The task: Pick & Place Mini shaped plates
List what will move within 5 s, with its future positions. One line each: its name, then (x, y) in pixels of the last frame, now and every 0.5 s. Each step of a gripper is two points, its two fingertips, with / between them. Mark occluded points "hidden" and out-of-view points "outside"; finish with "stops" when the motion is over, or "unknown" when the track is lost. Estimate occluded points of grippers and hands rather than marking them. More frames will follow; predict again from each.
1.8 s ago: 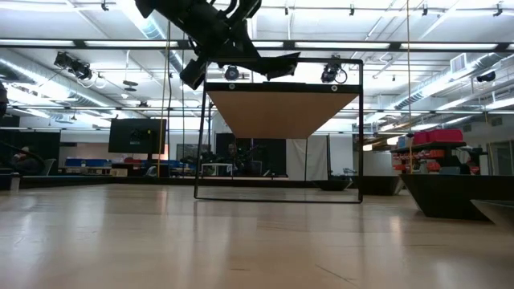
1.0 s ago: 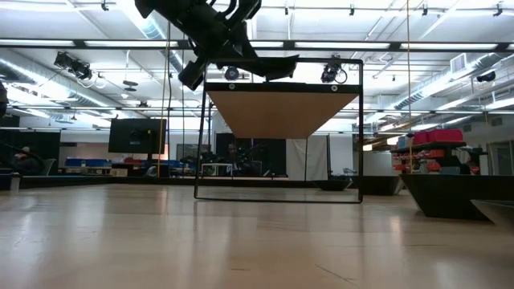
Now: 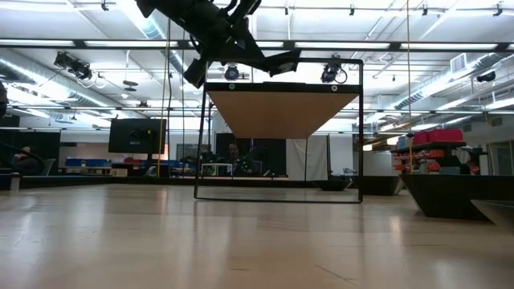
black mini plate: (276, 63) (278, 67) (288, 84) stops
robot's left gripper: (270, 67)/(271, 66) (269, 68)/(271, 66) (268, 71)/(273, 63) (266, 55)/(272, 46) (217, 28)/(223, 18) (143, 4)/outside (91, 9)/outside outside outside outside outside

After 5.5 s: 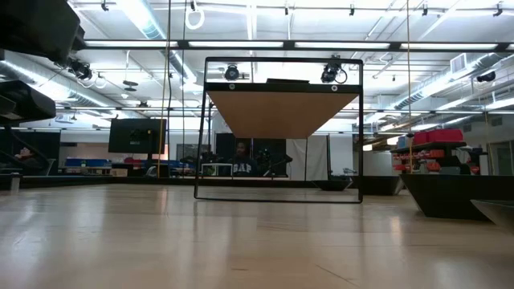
black mini plate: hidden (3, 172) (6, 140) (87, 97) (167, 55) (211, 64) (227, 66) (245, 64) (271, 79) hidden hidden
robot's left gripper: outside outside outside (68, 56)/(68, 55) (159, 65)/(159, 65) (206, 73)/(206, 73) (224, 70)/(224, 70) (245, 70)/(245, 70) (266, 88)/(266, 88) (260, 104)/(260, 104) (259, 105)/(259, 105)

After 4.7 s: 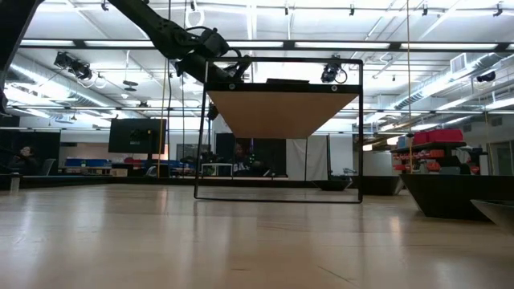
robot's left gripper: (259, 105)/(259, 105) (259, 105)/(259, 104) (259, 104)/(260, 104) (260, 104)/(260, 104) (260, 104)/(260, 104) (260, 105)/(261, 103) (257, 108)/(262, 101) (258, 96)/(262, 88) (255, 80)/(259, 73) (254, 77)/(258, 70) (232, 74)/(235, 68)

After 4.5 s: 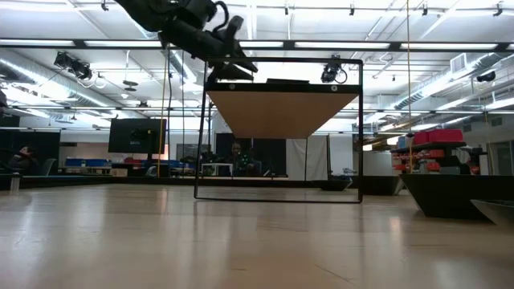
robot's left gripper: (254, 77)/(258, 70) (232, 74)/(235, 68) (217, 77)/(219, 71) (206, 75)/(205, 69) (172, 74)/(169, 67) (154, 67)/(152, 66) (143, 63)/(142, 63) (135, 52)/(135, 51) (120, 34)/(120, 33) (111, 41)/(110, 41) (113, 54)/(111, 53)

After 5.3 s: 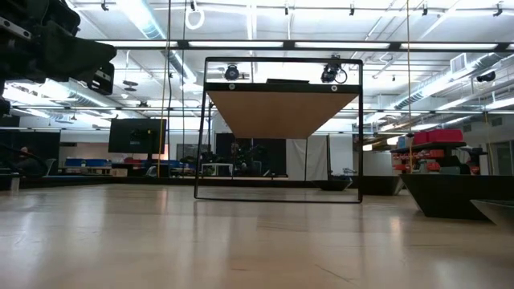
robot's right gripper: outside outside outside outside outside outside outside outside (428, 8)/(429, 8) (410, 35)/(410, 36) (398, 73)/(398, 74)

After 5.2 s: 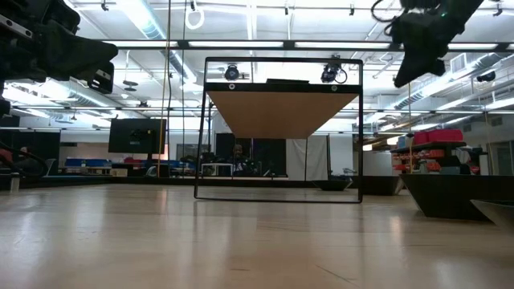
black mini plate: (377, 185) (377, 185) (377, 185) (377, 185) (377, 185) (377, 185) (377, 185) (376, 185) (376, 182) (382, 163) (359, 108)
robot's right gripper: (396, 86)/(397, 88) (393, 113)/(398, 118) (388, 133)/(392, 137) (395, 127)/(401, 133) (379, 155)/(387, 154) (374, 176)/(382, 174) (379, 187)/(384, 184) (382, 187)/(384, 185) (383, 179)/(385, 179) (391, 162)/(391, 161) (373, 108)/(373, 108)

